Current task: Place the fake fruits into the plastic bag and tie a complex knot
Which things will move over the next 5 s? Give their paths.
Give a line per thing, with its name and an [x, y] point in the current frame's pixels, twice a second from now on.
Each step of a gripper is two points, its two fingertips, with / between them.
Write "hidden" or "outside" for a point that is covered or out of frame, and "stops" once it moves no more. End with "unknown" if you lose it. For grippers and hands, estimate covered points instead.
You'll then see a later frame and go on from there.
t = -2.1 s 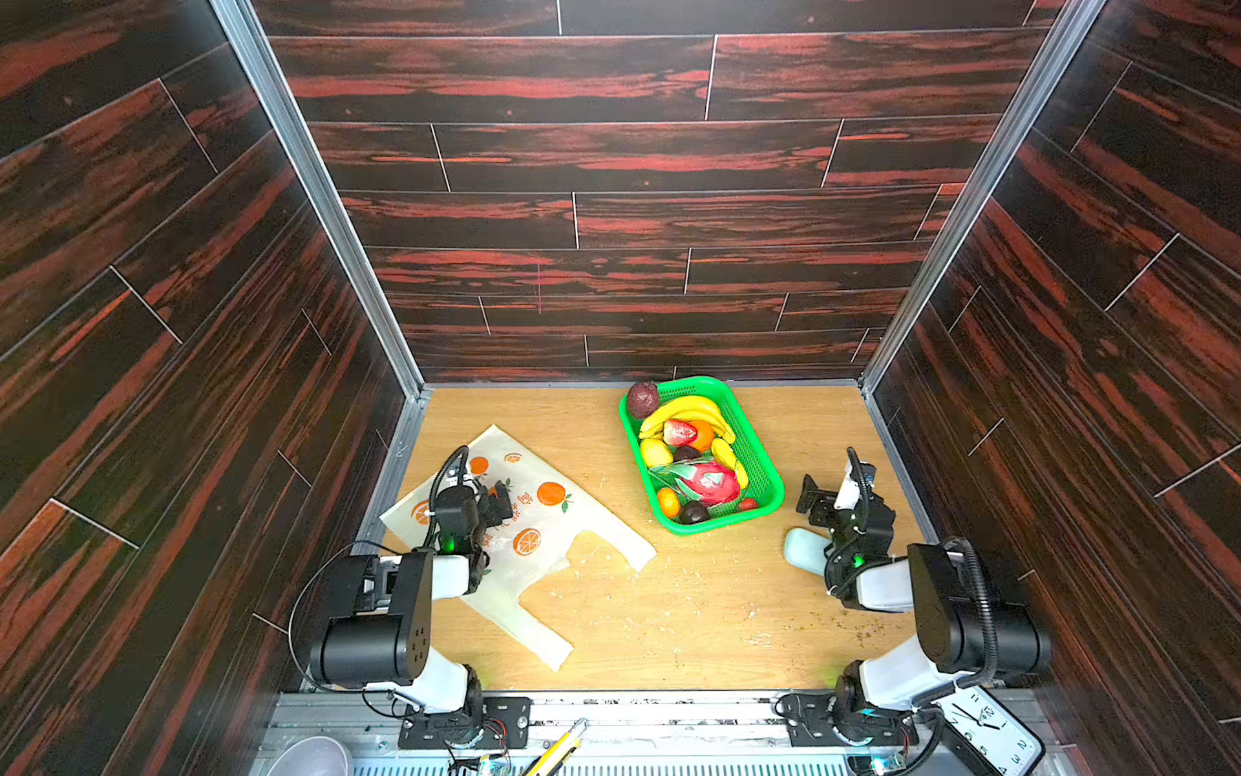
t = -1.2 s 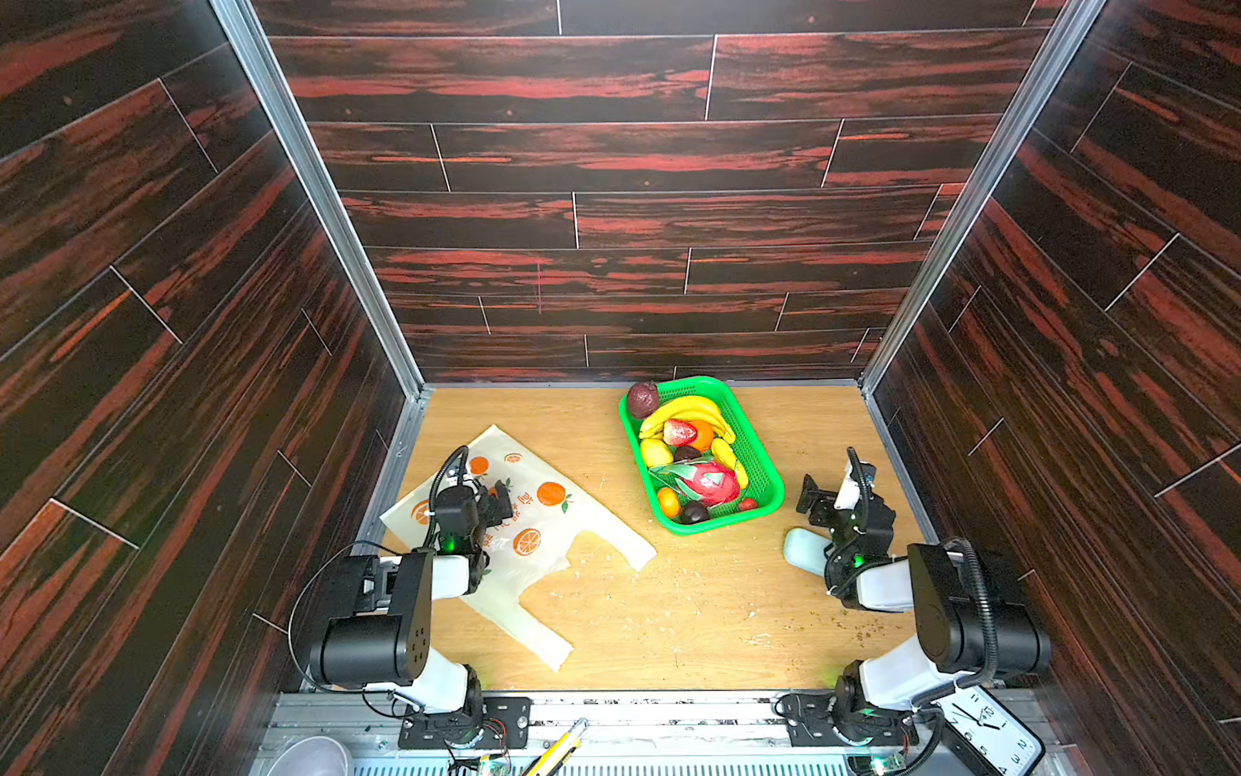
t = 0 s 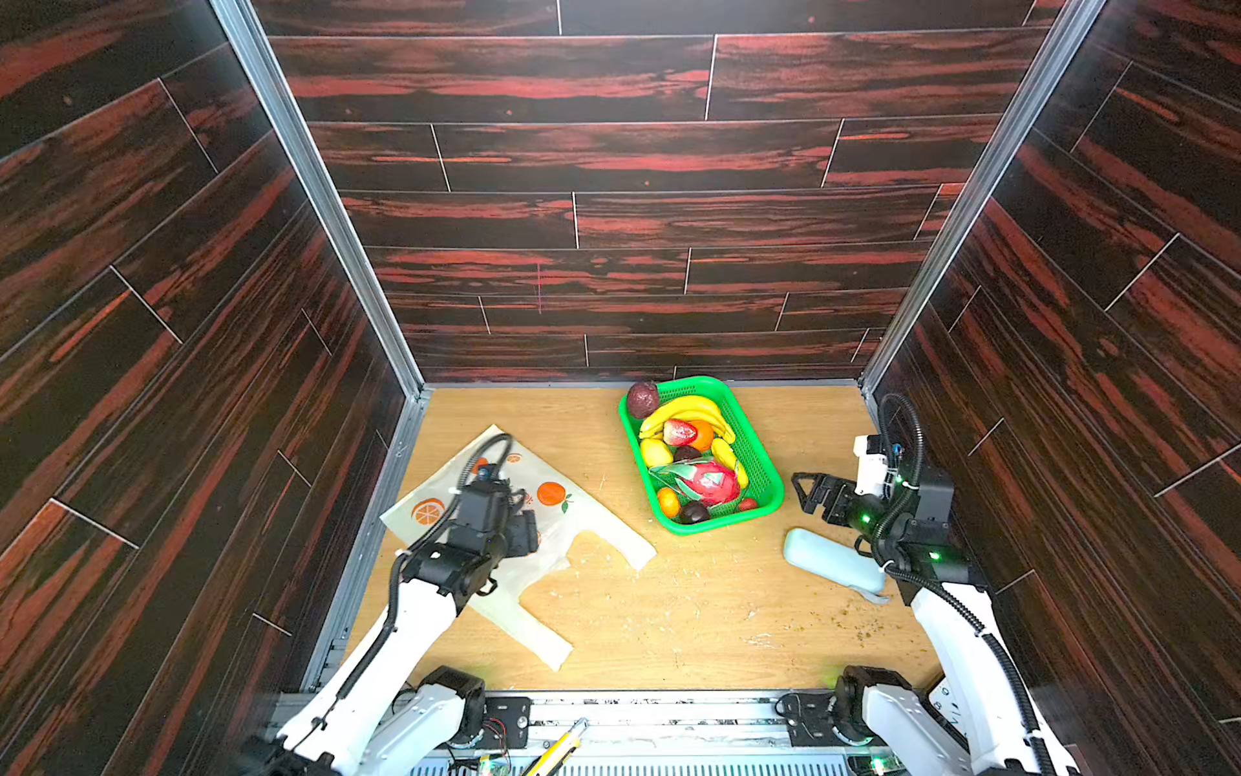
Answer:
white plastic bag with orange prints: [504, 532] [504, 532] [504, 532] [502, 530] [504, 521] [512, 515] [523, 513] [532, 512] [536, 510] [540, 510] [557, 511]
robot's left gripper: [493, 526]/[533, 522] [524, 538]/[567, 547] [533, 531]/[574, 545] [540, 531]/[564, 541] [543, 517]/[543, 517] [529, 472]/[529, 472] [542, 463]/[543, 463] [551, 462]/[551, 462] [554, 461]/[555, 461] [553, 466]/[559, 467] [548, 458]/[581, 458]
robot's right gripper: [795, 477]/[835, 486] [792, 483]/[832, 493] [789, 485]/[829, 496] [789, 485]/[829, 496] [777, 484]/[814, 489] [720, 512]/[747, 502] [632, 521]/[657, 503] [593, 498]/[620, 487] [585, 473]/[609, 470] [599, 464]/[600, 464] [606, 465]/[607, 465]

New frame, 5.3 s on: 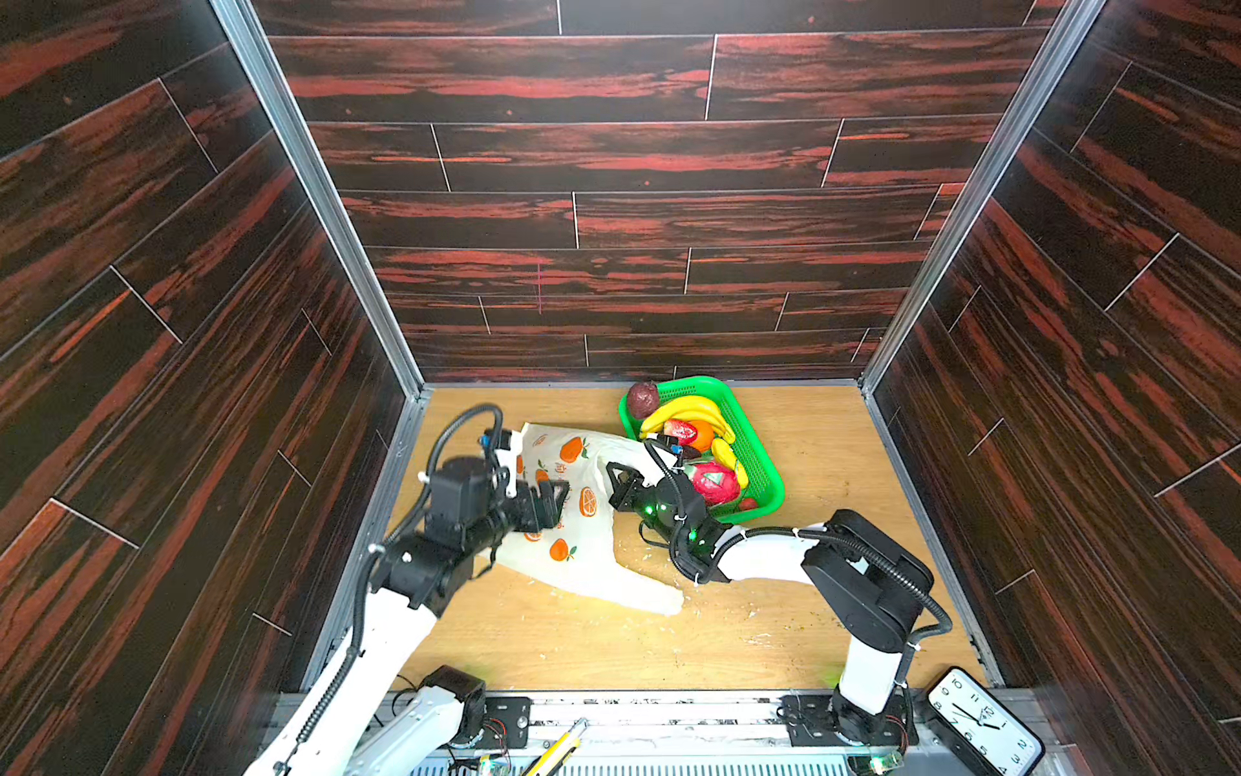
robot's left gripper: [530, 486]/[568, 487] [569, 526]/[601, 530] [578, 520]/[615, 527] [580, 503]/[618, 512] [579, 524]/[615, 534] [587, 517]/[624, 525] [562, 503]/[601, 507] [579, 507]/[617, 512] [584, 501]/[585, 501] [542, 465]/[543, 465] [552, 476]/[553, 476]
robot's right gripper: [609, 465]/[610, 465] [611, 465]/[612, 465] [613, 466]/[614, 466] [614, 468]/[615, 468] [616, 462]/[616, 463] [615, 464]/[616, 464] [618, 470]/[619, 470] [618, 471]/[619, 471] [620, 476]/[621, 476] [641, 485]/[642, 485] [622, 490]/[653, 482]

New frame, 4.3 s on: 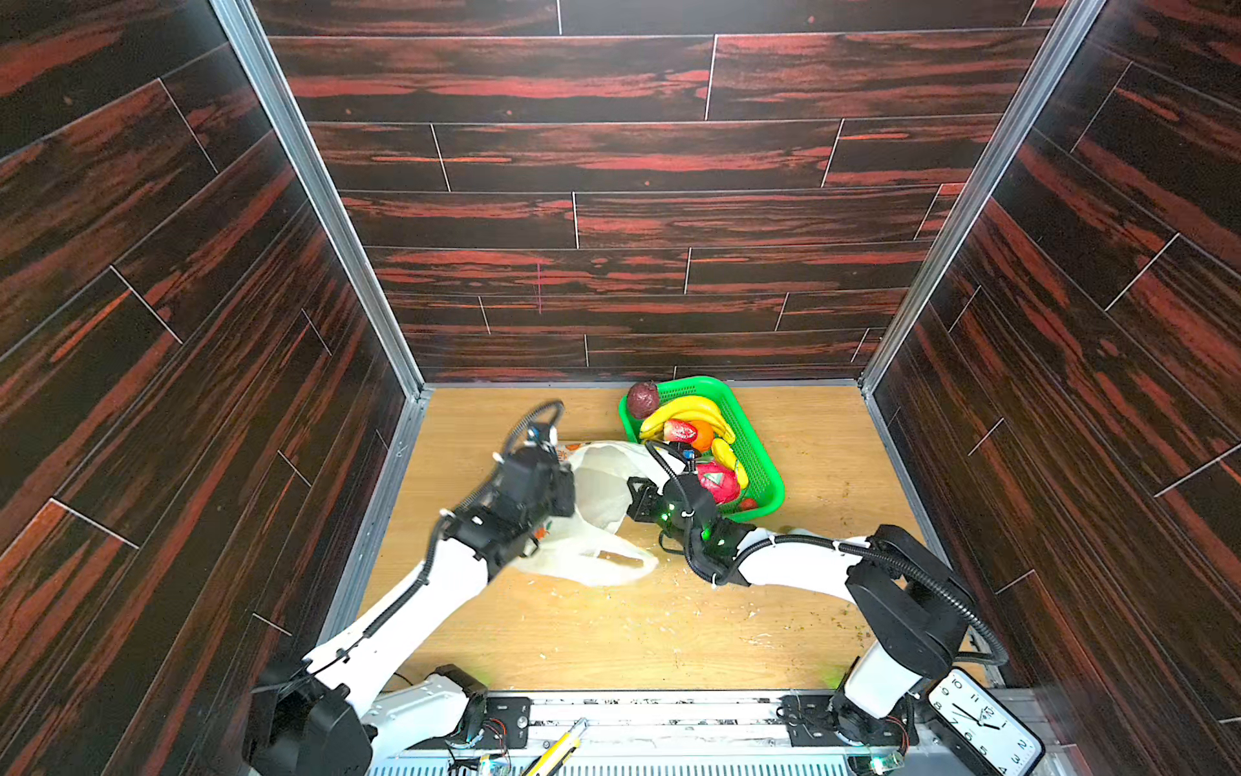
white plastic bag with orange prints: [572, 512] [560, 510] [549, 508] [549, 504] [550, 500] [551, 497] [555, 497] [558, 497] stops
green basket of fake fruits: [700, 456] [700, 456] [700, 456] [700, 456] [700, 456] [704, 457] [721, 464] [738, 471] [748, 475] stops
red and white fake strawberry: [679, 433] [679, 433] [679, 433] [679, 433] [679, 433] [682, 434] [698, 443] [714, 451] [723, 456] hidden hidden
pink and green fake dragon fruit: [706, 481] [706, 481] [706, 481] [706, 481] [706, 481] [709, 483] [727, 492] [745, 501] [757, 507] stops
robot's left gripper: [561, 476]/[562, 476] [545, 473]/[546, 473] [556, 471]/[557, 471] [554, 461]/[554, 460] [548, 453]/[549, 453] [551, 452]/[552, 452] [557, 452]/[557, 452] stops
robot's right gripper: [631, 480]/[631, 480] [633, 492]/[647, 491] [624, 503]/[658, 491] [649, 526]/[681, 504] [735, 461]/[777, 456] [741, 461]/[781, 462] [774, 482]/[811, 487] [812, 504]/[853, 512] [823, 516]/[869, 528] [757, 457]/[799, 445] [724, 462]/[757, 445]

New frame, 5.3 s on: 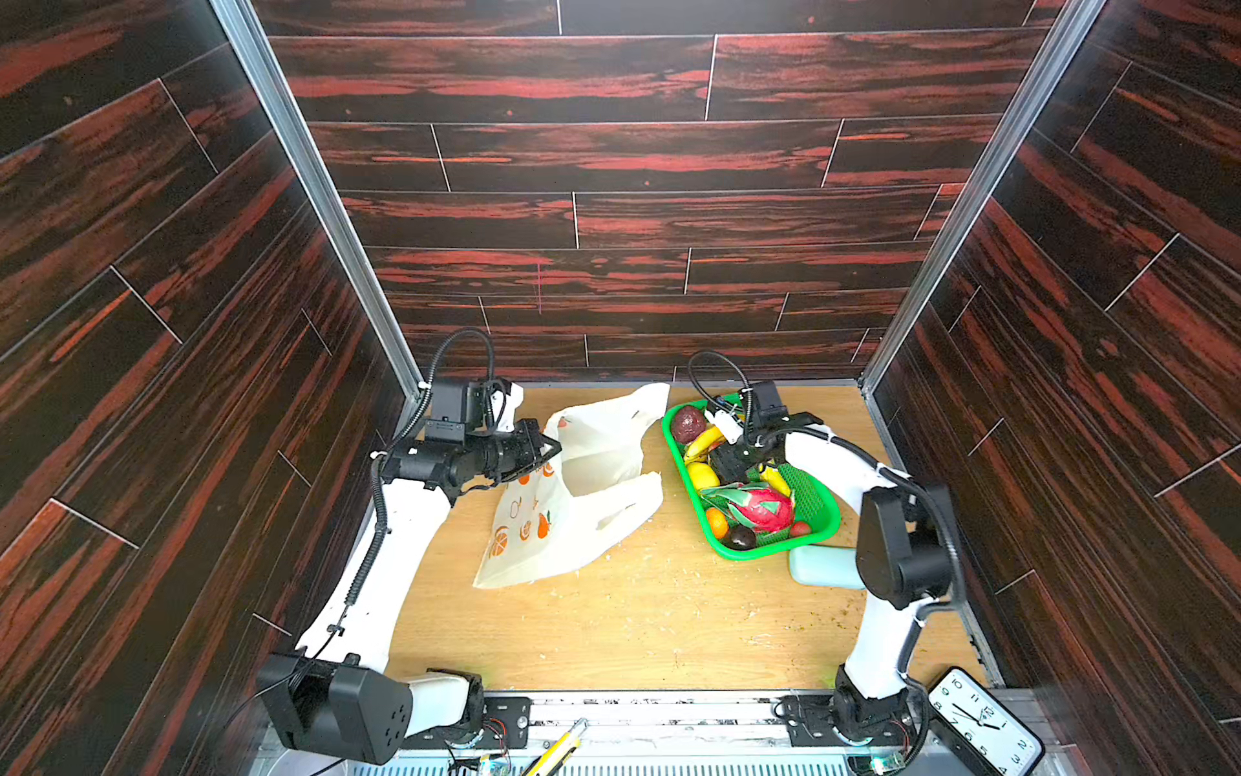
white plastic bag with orange prints: [568, 491] [569, 490] [570, 489] [572, 488] [580, 484] [584, 479] [589, 480] [598, 482] [599, 481] [597, 491] [595, 501]
red and white fake strawberry: hidden hidden hidden hidden [768, 429] [726, 447] [650, 443] [622, 449] [620, 452] hidden hidden
robot's left gripper: [559, 448]/[560, 448] [558, 447]/[559, 447] [558, 446]/[558, 445] [561, 445]/[562, 445] [567, 442]/[568, 441] [571, 435]/[572, 435] [575, 438]/[575, 437] [581, 434]/[581, 433] [585, 433]/[586, 433] [588, 432]/[588, 431] [586, 443]/[587, 443]
robot's right gripper: [714, 465]/[741, 447] [715, 464]/[739, 447] [717, 461]/[734, 450] [730, 456]/[751, 446] [754, 432]/[778, 427] [717, 452]/[735, 446] [631, 447]/[645, 437] [610, 453]/[623, 444] [609, 455]/[625, 446] [610, 459]/[633, 448] [621, 457]/[636, 450]

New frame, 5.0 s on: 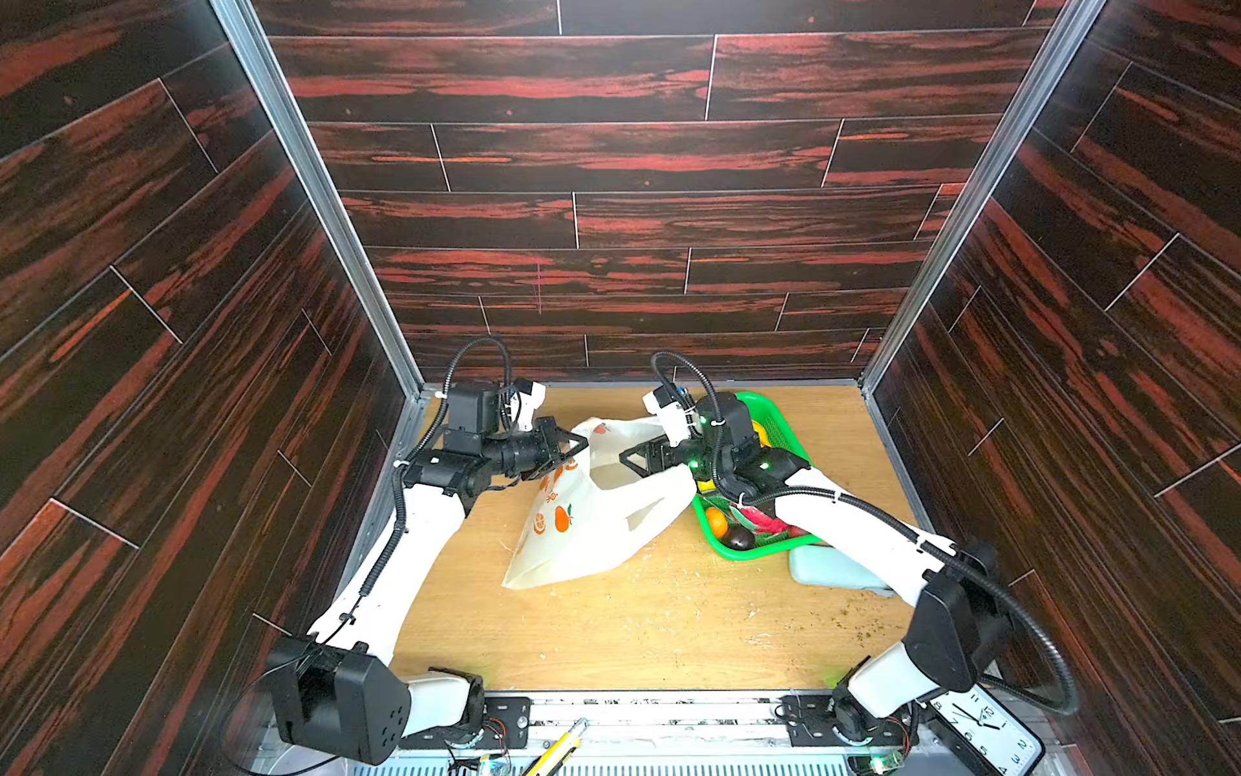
robot's right gripper: [621, 457]/[636, 450] [638, 446]/[650, 441] [682, 447]/[705, 433] [742, 464]/[787, 447] [747, 528]/[784, 499] [759, 524]/[791, 493] [753, 521]/[781, 489] [748, 518]/[776, 490] [747, 515]/[777, 490] [747, 510]/[778, 485] [757, 510]/[786, 480]

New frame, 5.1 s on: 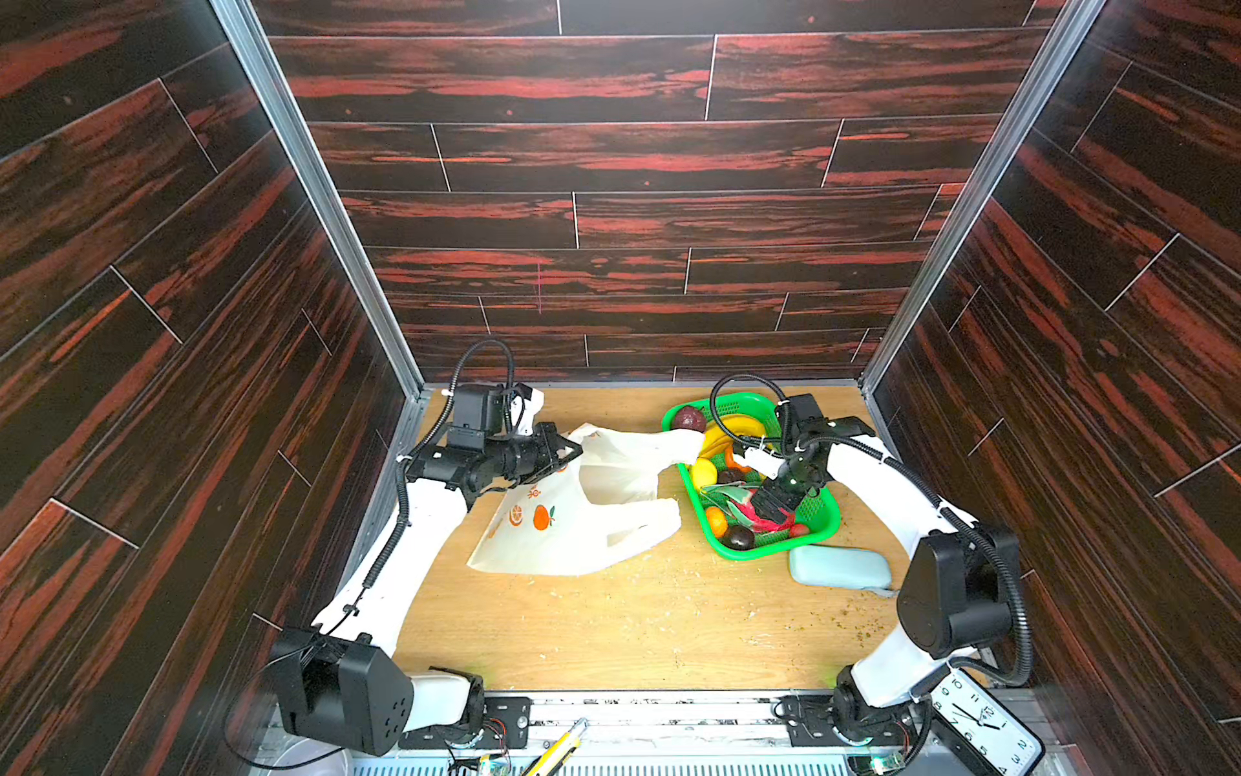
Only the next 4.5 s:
pink and green fake dragon fruit: [760, 510] [760, 510] [757, 508] [755, 505] [755, 496] [762, 481] [768, 468] [763, 461] [725, 467] [673, 474]
robot's right gripper: [760, 515]/[785, 482] [766, 526]/[782, 488] [765, 529]/[779, 491] [760, 527]/[774, 491] [759, 524]/[778, 494] [760, 514]/[785, 490] [762, 499]/[789, 477] [760, 491]/[785, 467] [710, 502]/[726, 469] [664, 504]/[677, 472]

